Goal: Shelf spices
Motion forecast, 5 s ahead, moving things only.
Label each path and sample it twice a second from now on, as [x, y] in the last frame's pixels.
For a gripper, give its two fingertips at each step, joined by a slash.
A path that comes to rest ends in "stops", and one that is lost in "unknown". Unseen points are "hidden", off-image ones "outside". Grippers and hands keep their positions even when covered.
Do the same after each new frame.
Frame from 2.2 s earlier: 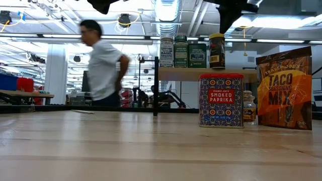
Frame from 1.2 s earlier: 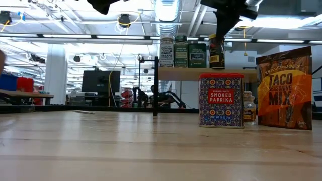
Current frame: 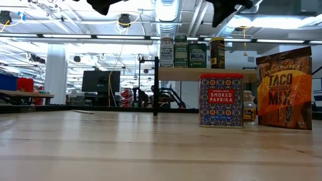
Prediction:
orange taco seasoning pouch: [284, 89] [284, 89] [284, 89] [284, 89] [284, 89] [284, 89] [284, 89] [284, 89] [284, 89] [284, 89] [287, 81]
robot's right gripper: [214, 27]/[214, 27] [226, 41]/[226, 41] [224, 41]/[224, 41] [223, 39]/[223, 39] [224, 39]/[224, 39] [235, 25]/[235, 25] [272, 0]/[273, 3] [280, 2]/[283, 16] [274, 36]/[279, 47] [274, 64]/[280, 72] [276, 64]/[276, 65]

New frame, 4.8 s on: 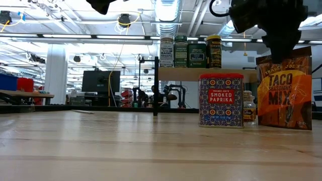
orange taco seasoning pouch: [284, 89] [292, 69] [256, 41] [239, 37] [238, 42] [237, 45] [235, 52] stops
robot's right gripper: [276, 63]/[277, 68] [285, 45]/[285, 45] [250, 8]/[250, 8] [239, 24]/[239, 24] [238, 29]/[238, 29] [237, 33]/[237, 33] [233, 42]/[233, 42] [234, 43]/[234, 43] [234, 43]/[234, 43] [233, 41]/[233, 41] [232, 40]/[232, 40]

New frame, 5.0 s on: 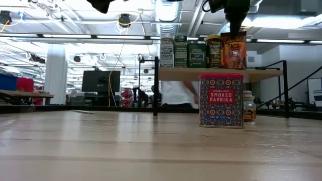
robot's left gripper: outside outside outside outside outside outside outside [116, 5]/outside [161, 31]/[148, 26] [185, 80]/[183, 78] [201, 103]/[202, 104]
robot's right gripper: [232, 40]/[232, 40] [232, 40]/[232, 40] [232, 40]/[232, 40] [230, 36]/[230, 37] [221, 8]/[222, 11] outside outside [253, 22]/[249, 28] [269, 13]/[267, 25] [277, 35]/[279, 43] [261, 79]/[263, 82]

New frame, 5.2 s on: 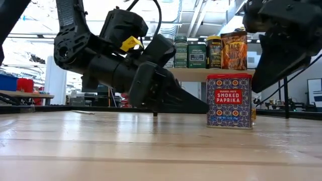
smoked paprika tin with red lid: [229, 101] [226, 101] [230, 101] [234, 101] [234, 101] [234, 101] [234, 101] [234, 101] [236, 101] [247, 68] [251, 5]
robot's left gripper: [204, 106]/[206, 108] [206, 104]/[209, 104] [208, 105]/[204, 103] [201, 120]/[196, 121] [205, 113]/[200, 113] [205, 113]/[200, 113] [205, 113]/[200, 113] [205, 114]/[200, 114] [204, 114]/[200, 114] [205, 115]/[199, 115] [208, 77]/[204, 72]
robot's right gripper: [250, 89]/[253, 91] [245, 95]/[247, 96] [243, 93]/[244, 95] [296, 89]/[296, 89] [255, 39]/[254, 46] [239, 44]/[232, 55] [243, 69]/[234, 75] [242, 88]/[233, 90] [241, 94]/[234, 95] [260, 50]/[250, 57] outside/[251, 4]

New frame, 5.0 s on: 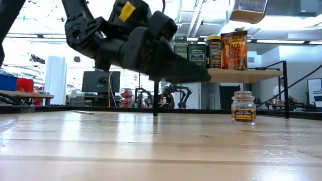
smoked paprika tin with red lid: [251, 5] [264, 30] [266, 44] [264, 49] [261, 53] [259, 56] stops
robot's left gripper: [208, 77]/[204, 72] [196, 54]/[194, 46] [190, 29]/[187, 18] [179, 7]/outside [164, 3]/outside [161, 5]/outside [161, 5]/outside [161, 6]/outside [161, 7]/outside stops
robot's right gripper: outside/[251, 4] [272, 24]/[264, 30] [272, 41]/[264, 44] [266, 51]/[260, 54] [265, 53]/[260, 57] [261, 55]/[256, 58] [262, 56]/[256, 58] [257, 47]/[253, 49] [255, 40]/[256, 40] [252, 46]/[252, 46] [248, 53]/[248, 53]

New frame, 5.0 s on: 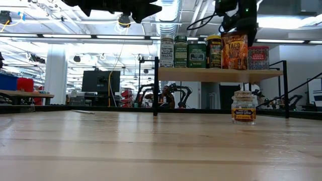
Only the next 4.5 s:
robot's left gripper: [161, 9]/outside [161, 9]/outside [161, 9]/outside [161, 10]/[157, 0] [161, 10]/[157, 0] [161, 10]/[157, 0] [161, 8]/outside [157, 2]/outside [163, 1]/outside [189, 29]/[185, 26]
robot's right gripper: [248, 53]/[248, 53] [247, 52]/[247, 52] [250, 42]/[251, 42] [270, 46]/[270, 46] [276, 55]/[276, 55] [269, 54]/[269, 54] [274, 44]/[275, 44] [282, 23]/[282, 23] [277, 38]/[277, 38] [278, 63]/[278, 63]

